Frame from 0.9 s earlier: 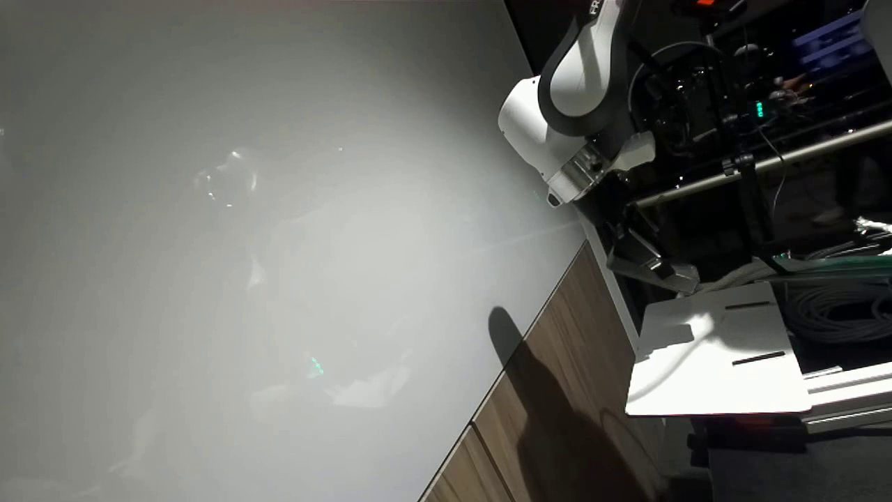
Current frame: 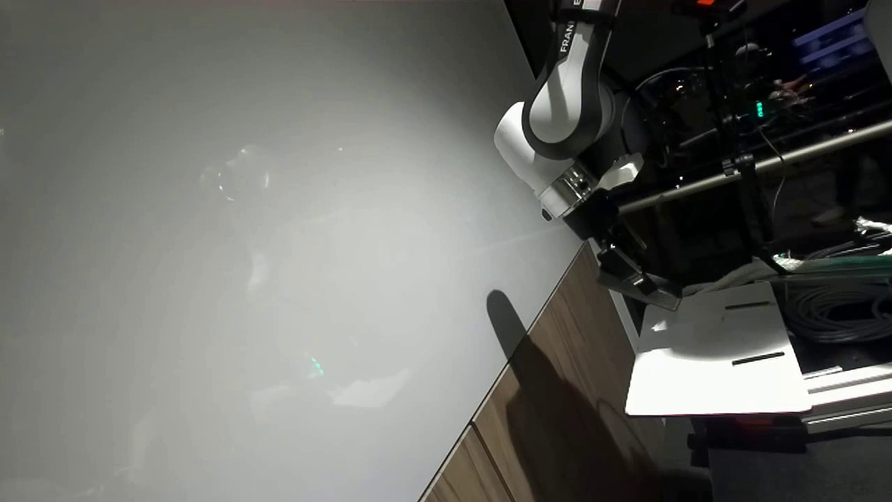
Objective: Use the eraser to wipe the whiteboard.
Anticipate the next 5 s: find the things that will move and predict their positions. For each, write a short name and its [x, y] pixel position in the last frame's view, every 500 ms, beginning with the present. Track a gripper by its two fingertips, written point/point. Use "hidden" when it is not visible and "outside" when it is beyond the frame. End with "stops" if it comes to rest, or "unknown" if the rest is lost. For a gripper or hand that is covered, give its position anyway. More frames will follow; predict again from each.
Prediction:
dark rectangular eraser: [640, 290] [644, 304] [651, 311] [659, 319] [657, 335] [654, 344] stops
gripper: [654, 277]/[653, 290] [658, 294]/[657, 308] [668, 305]/[668, 320] [674, 309]/[675, 324] [672, 302]/[672, 325] [671, 299]/[671, 325] [661, 296]/[661, 322] [613, 274]/[613, 300] [594, 238]/[594, 261] stops

